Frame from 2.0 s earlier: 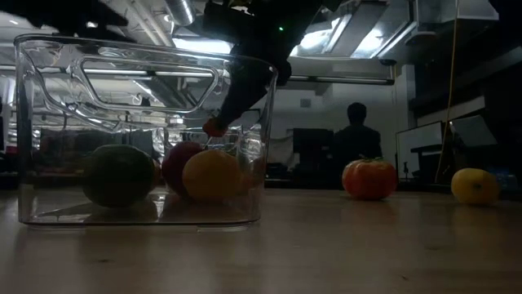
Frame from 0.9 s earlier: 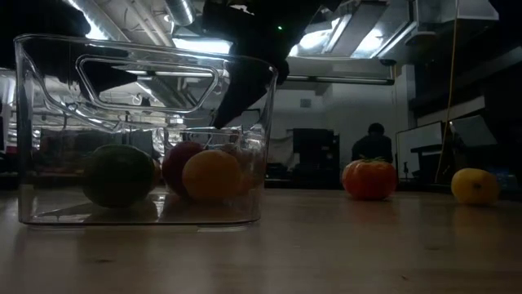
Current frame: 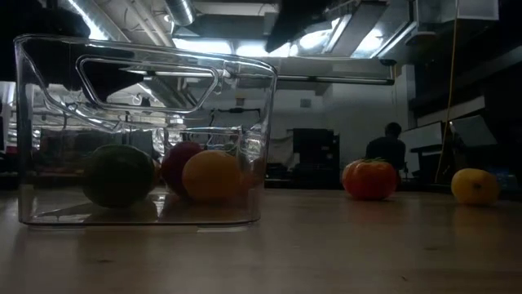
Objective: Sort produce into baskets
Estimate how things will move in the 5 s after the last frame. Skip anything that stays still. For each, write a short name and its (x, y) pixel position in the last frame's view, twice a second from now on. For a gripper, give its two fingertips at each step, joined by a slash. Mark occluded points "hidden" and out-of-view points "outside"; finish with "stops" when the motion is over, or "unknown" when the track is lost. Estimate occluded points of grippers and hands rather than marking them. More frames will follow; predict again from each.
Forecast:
red tomato: (369, 179) (369, 179) (369, 179) (369, 179) (369, 179) (366, 180) (362, 180) (350, 175) (328, 162) (298, 110) (266, 68)
robot's right gripper: (263, 55)/(264, 53) (337, 96)/(338, 92) (358, 139)/(360, 138) (354, 139)/(360, 140) (364, 156)/(369, 159) (364, 176)/(369, 180) (359, 176)/(364, 180) (351, 169)/(358, 180) (325, 150)/(335, 169) (298, 113)/(308, 139) (266, 38)/(277, 72)

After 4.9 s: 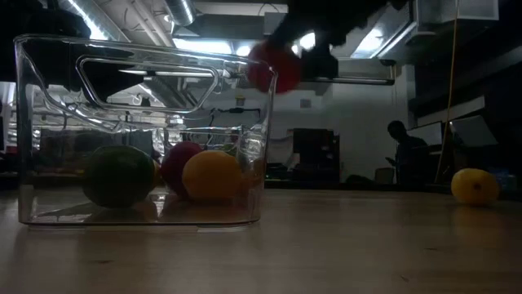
red tomato: (274, 68) (235, 69) (208, 86) (204, 113) (196, 106) (191, 114) (194, 150) (192, 170) (187, 174) stops
green lime: (119, 176) (119, 176) (119, 176) (119, 176) (119, 176) (117, 176) (112, 176) (106, 176) stops
robot's right gripper: (270, 52)/(281, 84) (236, 33)/(246, 73) (212, 78)/(219, 112) (207, 90)/(213, 127) (203, 81)/(210, 125) (201, 95)/(213, 132) (199, 75)/(202, 123) (210, 69)/(212, 113) (346, 87)/(328, 109) (424, 106)/(389, 114) (496, 146)/(442, 146)

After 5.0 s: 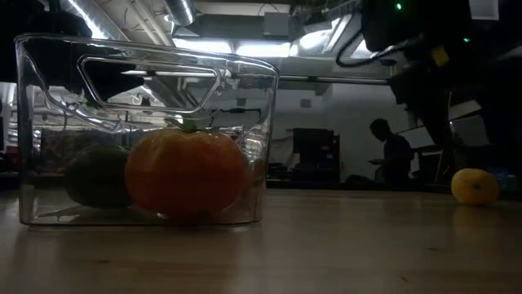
yellow lemon: (475, 186) (475, 186) (475, 186) (408, 131) (341, 76) (280, 56) (222, 61) (193, 90) (162, 142) hidden hidden
robot's right gripper: (496, 146)/(442, 146) (504, 181)/(447, 171) (503, 196)/(450, 182) (490, 194)/(454, 186) (394, 122)/(372, 126) (259, 16)/(258, 37) (207, 53)/(213, 74) (174, 82)/(185, 102) (172, 97)/(184, 119) (179, 67)/(184, 83) (237, 3)/(239, 25)

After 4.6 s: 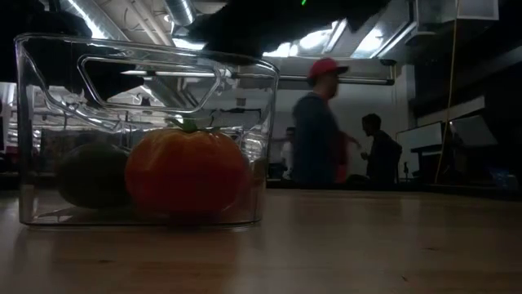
robot's right gripper: (186, 45)/(191, 63) (248, 11)/(249, 31) (290, 26)/(287, 35) (349, 42)/(346, 49) (406, 61)/(400, 69) (417, 72)/(408, 82) (416, 75)/(406, 83) stops

